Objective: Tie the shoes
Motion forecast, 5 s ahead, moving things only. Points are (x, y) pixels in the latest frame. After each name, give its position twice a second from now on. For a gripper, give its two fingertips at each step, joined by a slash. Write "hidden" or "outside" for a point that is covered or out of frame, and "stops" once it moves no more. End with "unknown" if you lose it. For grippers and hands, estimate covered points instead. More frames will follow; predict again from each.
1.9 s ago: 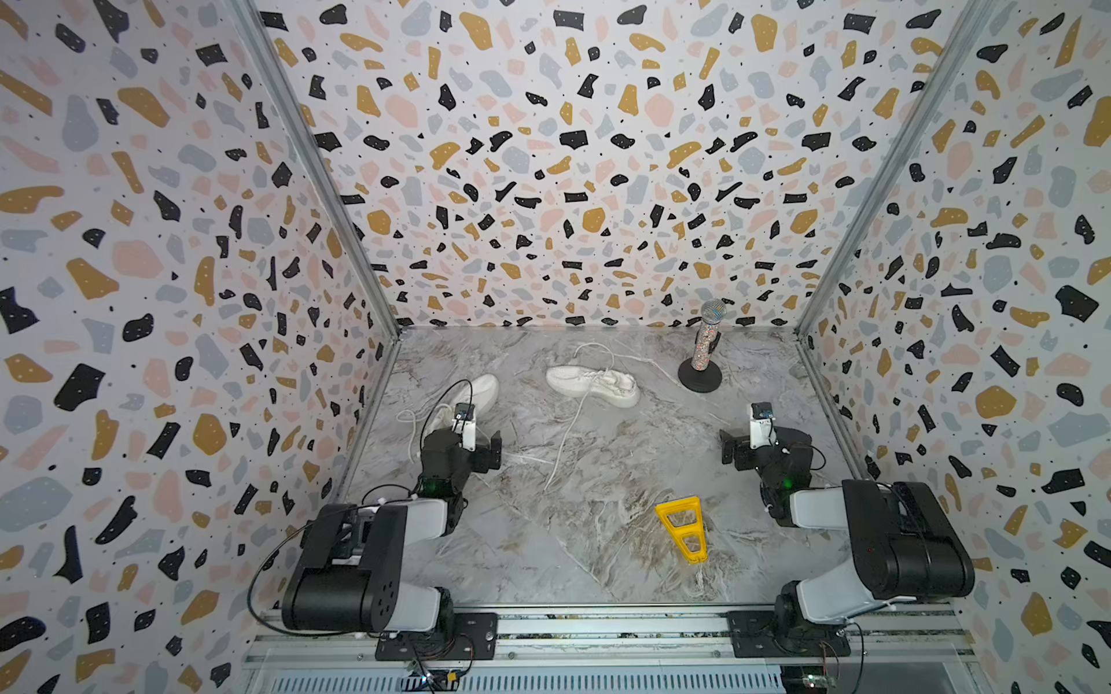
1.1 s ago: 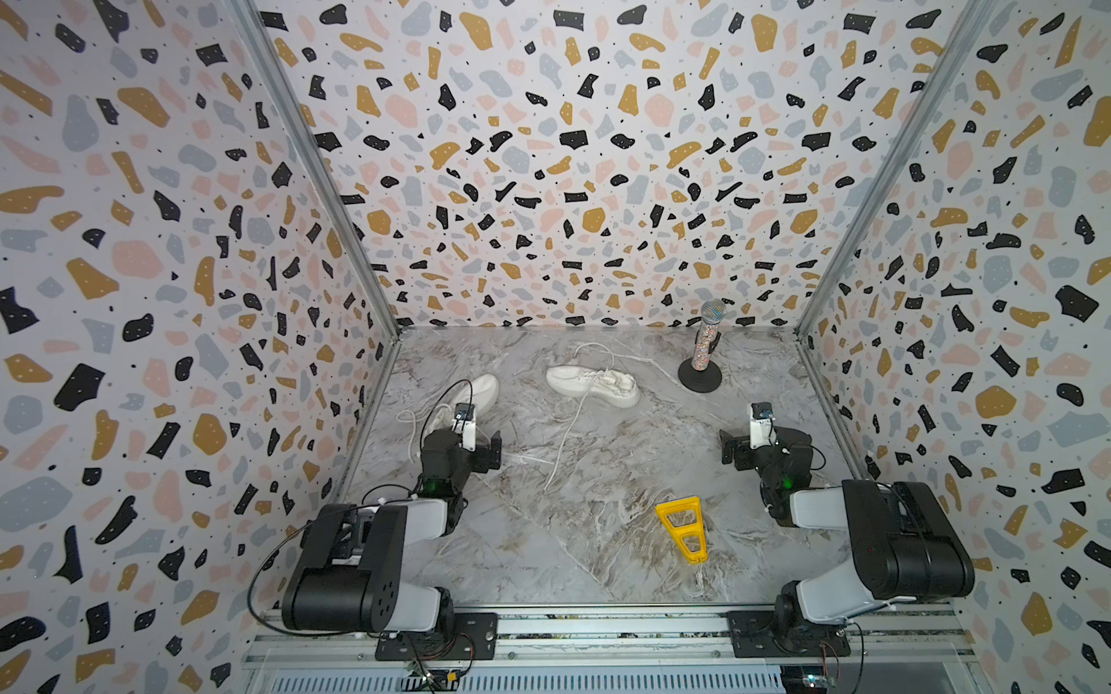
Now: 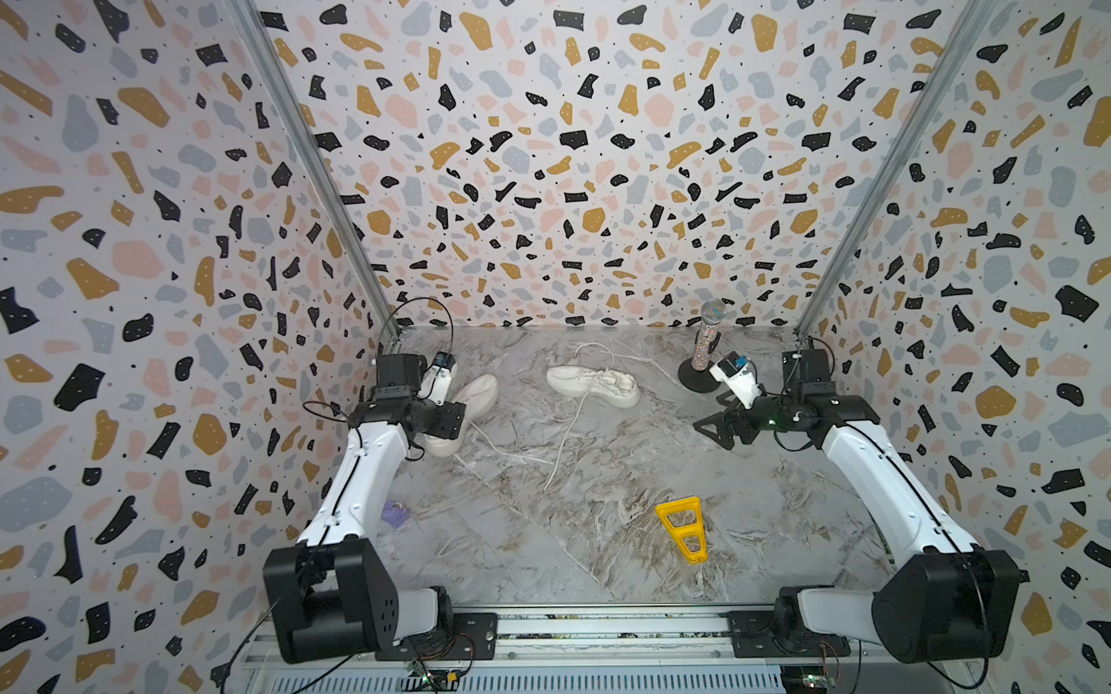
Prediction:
white lace-up sneaker: (462, 415) (462, 415) (462, 415) (478, 435) (513, 461) (552, 476) (581, 484) stops
left gripper: (462, 422)/(457, 434) (457, 416)/(448, 429) (462, 422)/(451, 432) (490, 442)/(478, 448) (531, 465)/(519, 467) (572, 485)/(559, 486) (601, 501)/(589, 501) (571, 470)/(560, 476) (521, 481)/(507, 487) (508, 486)/(499, 488) (487, 468)/(482, 471)
right gripper: (693, 423)/(719, 446) (679, 463)/(713, 482) (679, 460)/(712, 479) (679, 460)/(711, 478) (677, 449)/(707, 465) (673, 449)/(701, 463) (663, 452)/(689, 463) (647, 471)/(663, 478) (644, 474)/(655, 481) (644, 457)/(654, 465) (644, 418)/(652, 425)

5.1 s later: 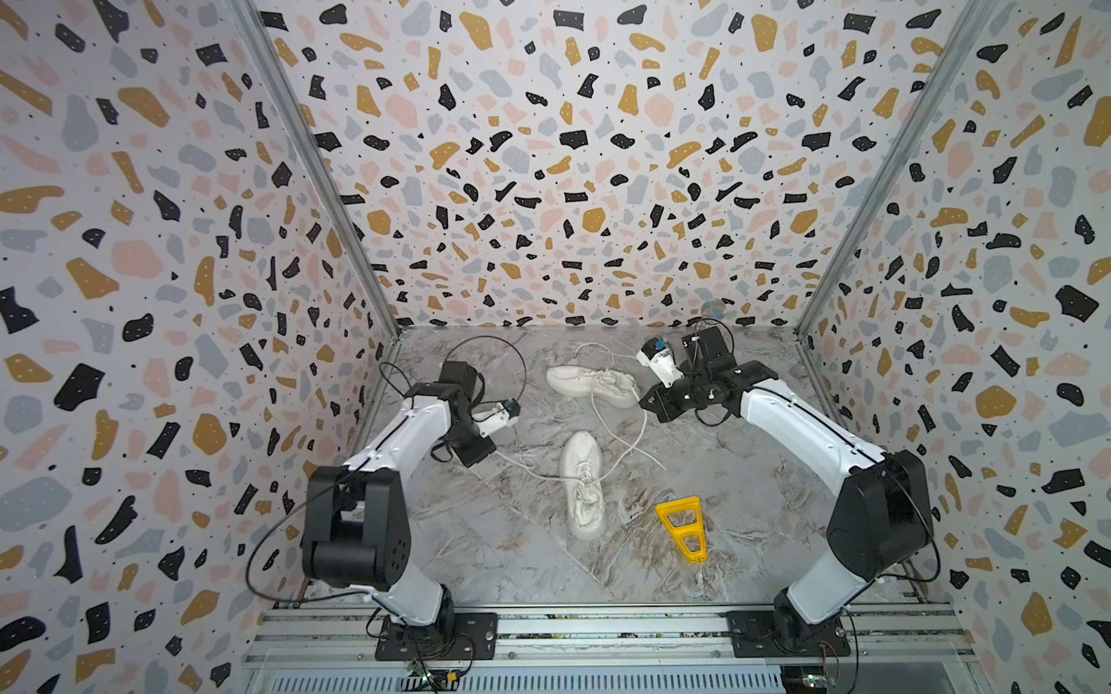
left gripper: (481, 462)/(476, 465) (454, 438)/(449, 442) (450, 425)/(445, 430) (455, 443)/(449, 448) (450, 456)/(445, 460) (456, 457)/(450, 460) (504, 428)/(497, 432) (546, 411)/(539, 415) (557, 437)/(551, 441) (565, 458)/(560, 461) (567, 463)/(562, 467)
right gripper: (644, 406)/(651, 413) (637, 366)/(642, 371) (628, 362)/(633, 367) (572, 407)/(577, 410) (536, 447)/(541, 451) (546, 432)/(553, 437) (606, 430)/(622, 440) (656, 434)/(680, 448) (660, 441)/(685, 456) stops

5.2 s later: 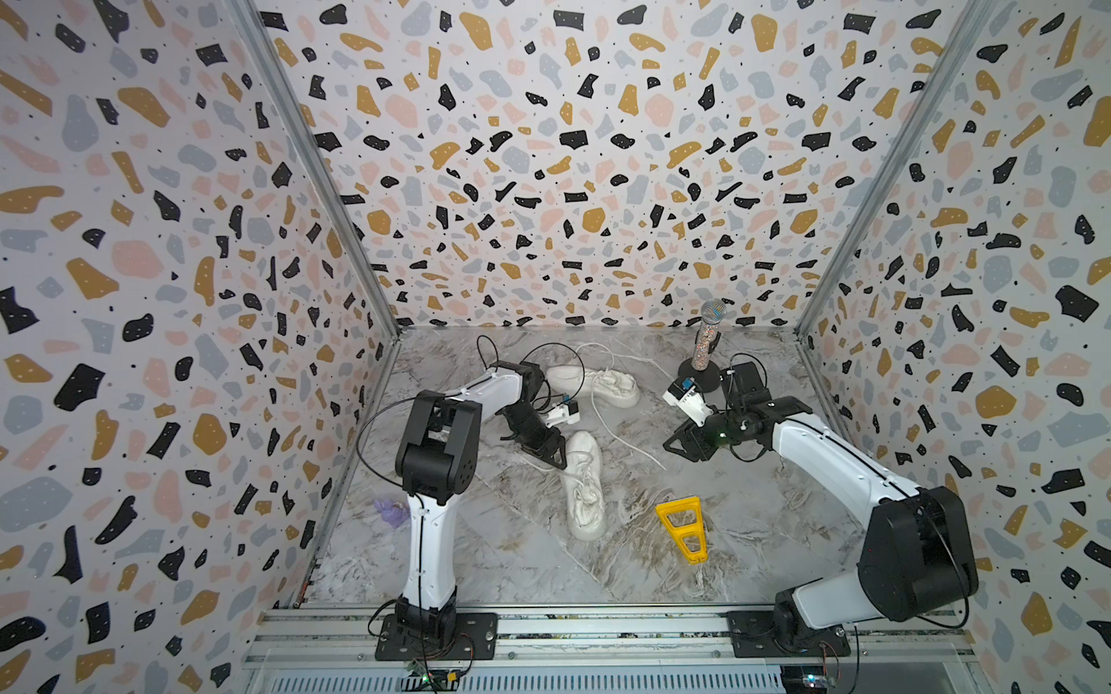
right gripper: (663, 446)/(689, 462) (663, 446)/(689, 462) (663, 446)/(689, 462) (663, 446)/(689, 462) (662, 447)/(689, 462) (661, 448)/(689, 463) (661, 448)/(689, 463) (661, 448)/(689, 463) (661, 448)/(688, 463) (639, 451)/(666, 463) (596, 457)/(620, 466)

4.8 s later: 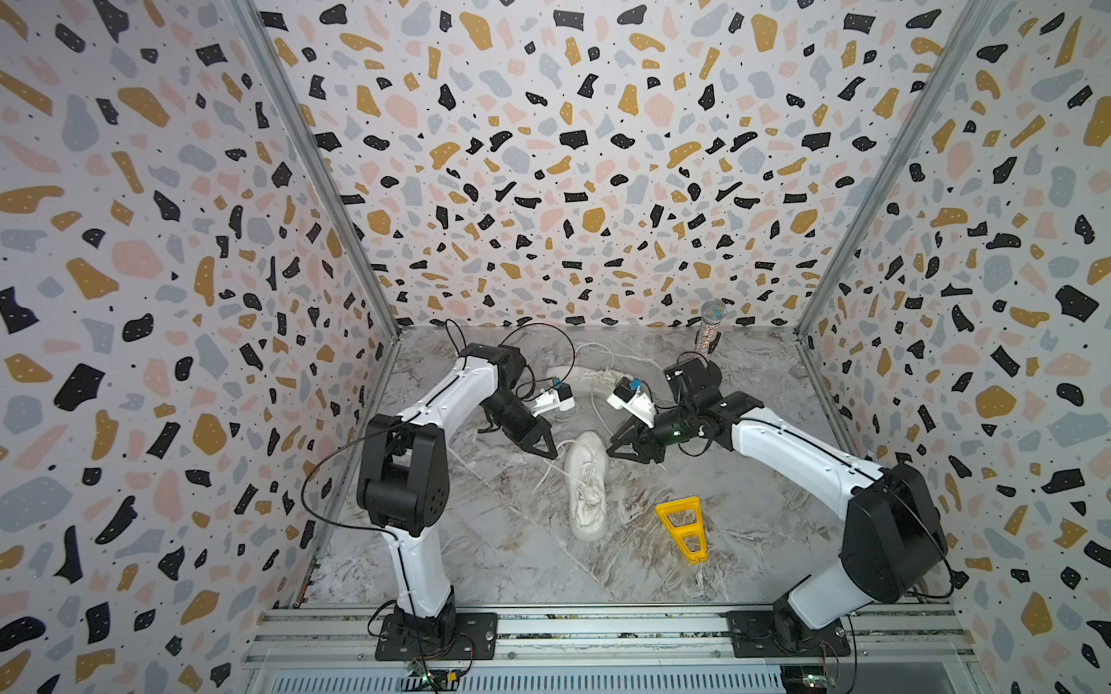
left gripper: (559, 456)/(555, 460) (563, 453)/(560, 457) (566, 451)/(562, 455) (566, 450)/(562, 453) (565, 445)/(561, 449) (563, 451)/(559, 454) (555, 453)/(550, 457) (547, 455)/(540, 460) (542, 493)/(530, 500) (545, 489)/(535, 494) (545, 486)/(540, 489)
right gripper: (608, 453)/(634, 462) (579, 463)/(599, 472) (566, 465)/(582, 474) (561, 459)/(577, 469) (568, 457)/(578, 463) (574, 448)/(578, 453) (578, 450)/(582, 454) stops

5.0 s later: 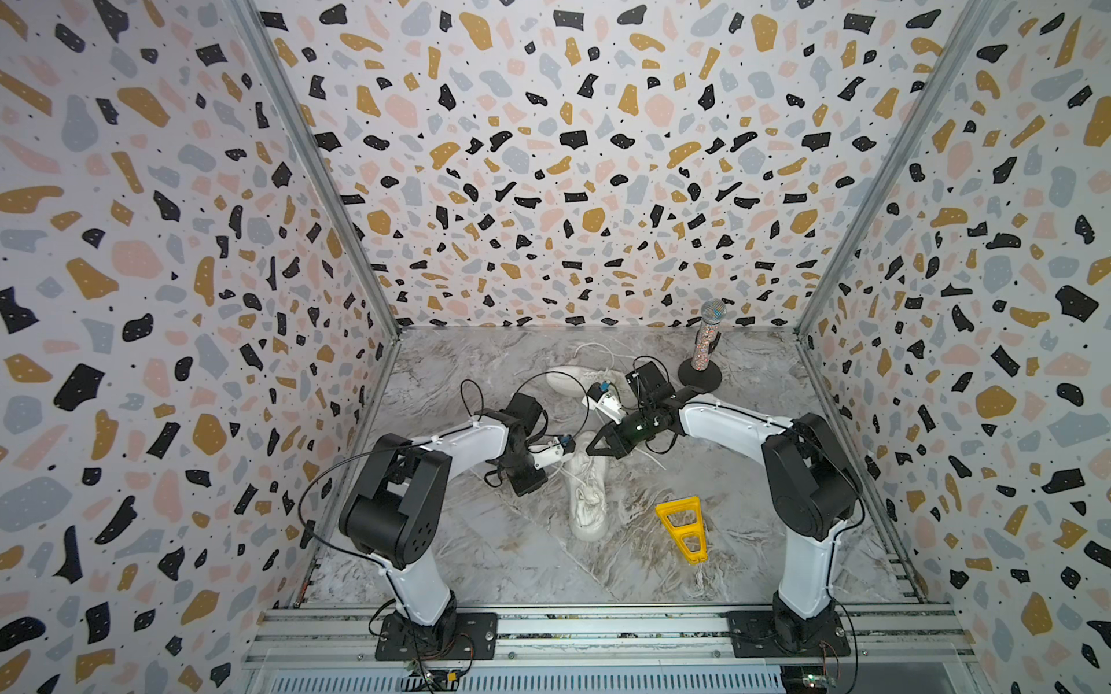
left gripper: (545, 486)/(540, 489) (519, 462)/(514, 465) (521, 458)/(516, 462) (491, 458)/(486, 462) (455, 465)/(450, 468) (467, 448)/(464, 451) (509, 422)/(505, 425) (511, 418)/(507, 422) (512, 422)/(509, 425) (514, 432)/(510, 436) (520, 459)/(515, 463)
right gripper: (587, 451)/(590, 455) (594, 442)/(597, 446) (625, 451)/(628, 455) (679, 486)/(684, 491) (693, 486)/(698, 491) (673, 467)/(679, 472) (654, 462)/(660, 467) (615, 472)/(624, 477) (568, 482)/(580, 487) (562, 473)/(573, 478) (569, 466)/(578, 471)

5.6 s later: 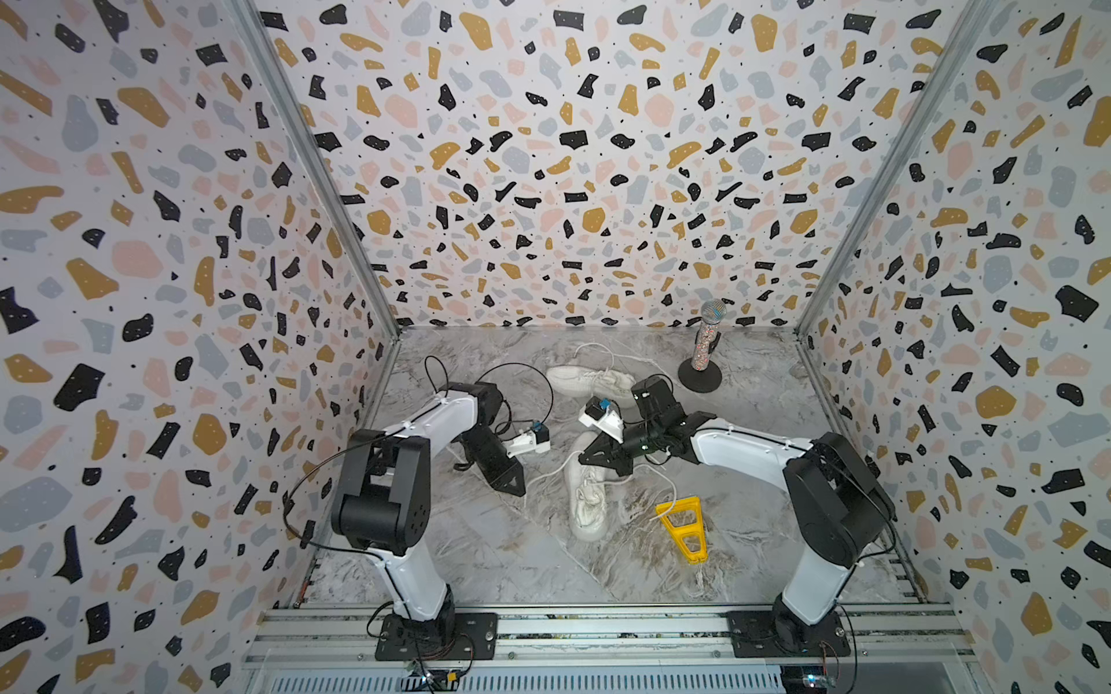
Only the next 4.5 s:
left gripper: (526, 491)/(521, 496) (553, 481)/(548, 487) (576, 473)/(570, 479) (581, 472)/(575, 477) stops
right gripper: (578, 458)/(583, 463) (576, 455)/(581, 460) (575, 453)/(580, 458) (575, 453)/(581, 458) (576, 453)/(581, 458) (579, 456)/(584, 461) (607, 465)/(617, 471) (648, 480)/(660, 487) (668, 493)/(678, 500) (672, 489)/(680, 496)

